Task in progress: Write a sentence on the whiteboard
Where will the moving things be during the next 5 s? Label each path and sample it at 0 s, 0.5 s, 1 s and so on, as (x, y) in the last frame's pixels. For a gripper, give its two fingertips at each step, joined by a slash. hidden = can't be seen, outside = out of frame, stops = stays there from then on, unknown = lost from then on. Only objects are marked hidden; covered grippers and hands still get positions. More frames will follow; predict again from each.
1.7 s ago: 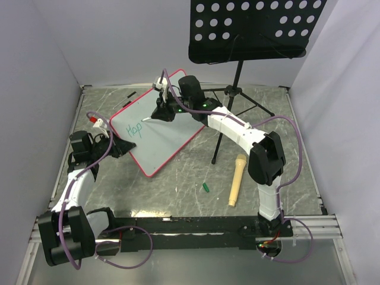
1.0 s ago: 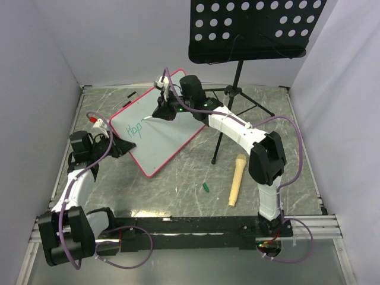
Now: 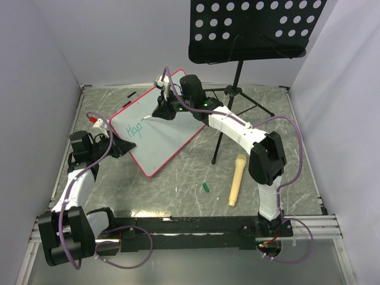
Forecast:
white marker with green tip: (150, 116) (149, 114) (148, 116) (148, 120) (149, 123) (151, 122) (154, 118) (157, 111) (169, 111) (173, 116) (175, 121)
robot's right gripper: (153, 114)/(153, 113) (152, 113)/(152, 112) (149, 115)/(149, 113) (148, 116)/(149, 115) (150, 122)/(151, 121) (154, 120)/(154, 119) (157, 116)/(157, 115) (160, 109)/(160, 108) (172, 110)/(172, 108) (178, 115)/(178, 114) (178, 118)/(179, 117)

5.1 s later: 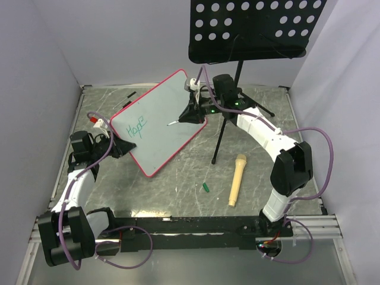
white marker with green tip: (175, 122) (165, 114) (160, 109) (157, 104) (156, 105) (155, 109) (160, 119) (158, 117) (156, 115) (154, 113) (154, 112)
robot's right gripper: (178, 120)/(178, 119) (168, 116)/(168, 114) (163, 108)/(163, 107) (159, 103)/(160, 102) (158, 104)/(159, 103) (157, 108)/(157, 107) (162, 118)/(162, 117) (163, 119)/(163, 117) (157, 108)/(157, 107) (156, 113)/(157, 111) (156, 112)/(156, 110)

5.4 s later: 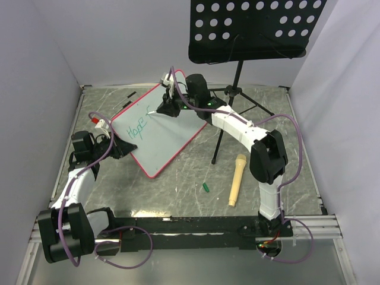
white marker with green tip: (154, 112) (157, 110) (163, 106) (168, 102) (165, 106) (159, 112) (158, 110) (157, 108) (158, 111) (160, 112) (161, 109)
robot's right gripper: (157, 110)/(158, 109) (160, 108)/(160, 107) (172, 97)/(172, 96) (174, 99)/(174, 98) (161, 116)/(161, 115) (160, 113)/(160, 111) (161, 108)/(162, 107) (160, 107)/(161, 106) (161, 110)/(161, 109) (162, 111)/(163, 110) (164, 110)/(165, 109)

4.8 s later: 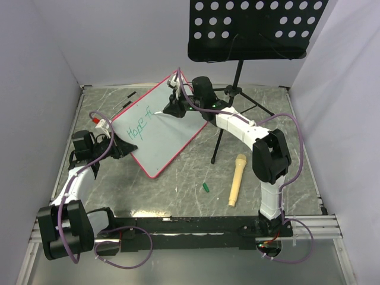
white marker with green tip: (161, 112) (160, 106) (159, 105) (161, 110) (163, 110) (164, 109) (163, 107) stops
robot's right gripper: (163, 111)/(164, 110) (163, 105)/(164, 104) (162, 103)/(163, 102) (164, 109)/(164, 108) (166, 111)/(167, 110) (166, 106)/(167, 105) (165, 103)/(165, 102) (165, 105)/(166, 104) (166, 104)/(167, 103) (166, 102)/(167, 101) (166, 101)/(167, 100)

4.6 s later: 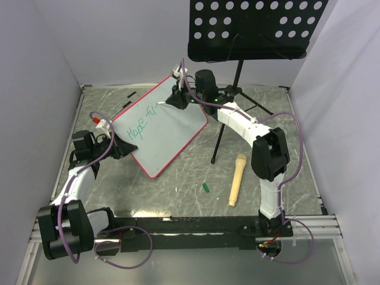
white marker with green tip: (164, 103) (163, 104) (163, 105) (162, 106) (163, 108) (165, 109) (168, 106) (172, 103) (173, 103) (171, 104) (168, 104)
robot's right gripper: (166, 101)/(167, 100) (166, 101)/(167, 100) (165, 103)/(165, 102) (164, 105)/(165, 104) (165, 108)/(165, 107) (168, 107)/(169, 106) (169, 105)/(170, 104) (174, 102)/(174, 100) (177, 102)/(177, 101) (172, 103)/(173, 102) (171, 104)/(171, 102)

